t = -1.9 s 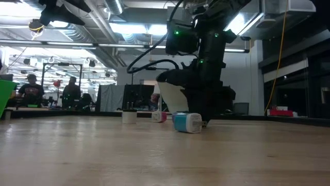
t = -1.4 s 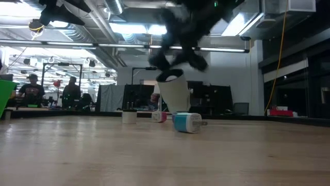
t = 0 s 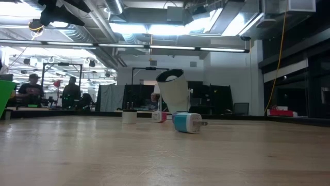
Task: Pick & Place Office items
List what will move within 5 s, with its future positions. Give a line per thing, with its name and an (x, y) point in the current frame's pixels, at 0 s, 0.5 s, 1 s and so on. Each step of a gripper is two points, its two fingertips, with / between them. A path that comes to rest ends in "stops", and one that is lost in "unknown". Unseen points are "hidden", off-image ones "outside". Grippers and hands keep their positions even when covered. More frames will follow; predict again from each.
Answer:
robot's right gripper: outside outside outside outside outside outside outside/(256, 4) outside (162, 31)/(172, 40) (162, 71)/(173, 76) (165, 87)/(176, 90)

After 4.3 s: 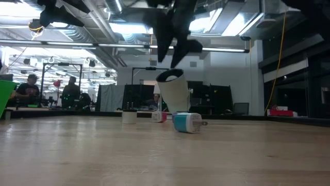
purple and white USB charger: (180, 118) (180, 118) (180, 118) (180, 118) (180, 118) (180, 118) (161, 47) hidden hidden hidden hidden
robot's right gripper: (161, 56)/(172, 62) (161, 78)/(172, 82) (169, 99)/(183, 101) (174, 118)/(189, 119) (172, 118)/(185, 119) (175, 118)/(182, 119) (110, 40)/(115, 48) outside outside outside/(312, 3) outside

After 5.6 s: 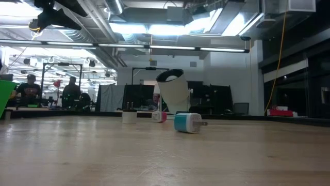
teal and white USB charger: (188, 123) (188, 123) (188, 123) (188, 123) (188, 123) (188, 123) (184, 122) (176, 120) (211, 89) (257, 50) (303, 12)
robot's right gripper: outside outside (185, 5)/(195, 27) (166, 49)/(182, 64) (173, 77)/(193, 88) (172, 100)/(194, 107) (173, 116)/(193, 120) (178, 127)/(189, 128) (117, 53)/(124, 61) outside (277, 1)/(285, 5)

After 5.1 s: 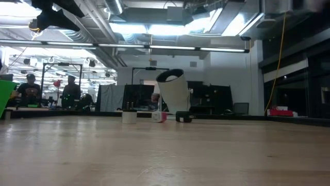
black and white charger: (184, 117) (184, 117) (184, 117) (184, 117) (184, 117) (184, 117) (184, 117) (183, 117) (179, 117) (176, 117) (176, 116)
robot's right gripper: (296, 1)/(305, 5) outside outside outside (220, 33)/(239, 52) (184, 63)/(198, 74) (185, 94)/(197, 100) (174, 79)/(187, 86) (175, 107)/(188, 111) (177, 114)/(188, 118) (182, 116)/(183, 116)

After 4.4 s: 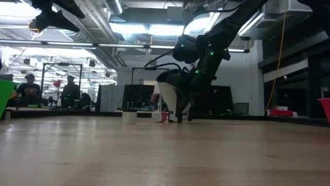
black and white charger: (176, 117) (176, 116) (177, 102) (181, 69) (252, 37) hidden hidden hidden hidden hidden hidden
pink and white USB charger: (159, 117) (159, 117) (155, 117) (147, 117) stops
robot's right gripper: (177, 114)/(189, 118) (182, 116)/(183, 116) (180, 116)/(180, 116) (179, 73)/(179, 73) (260, 27)/(260, 27) outside outside (290, 18)/(313, 34) (176, 43)/(188, 55) (139, 72)/(153, 78) (142, 92)/(156, 95)

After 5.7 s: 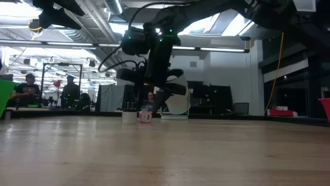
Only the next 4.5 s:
pink and white USB charger: (145, 117) (145, 117) (138, 94) (131, 70) hidden (262, 2) hidden hidden hidden hidden
robot's right gripper: (137, 108)/(152, 111) (138, 115)/(152, 117) (138, 114)/(146, 115) (131, 31)/(137, 36) outside outside/(294, 3) outside outside outside outside

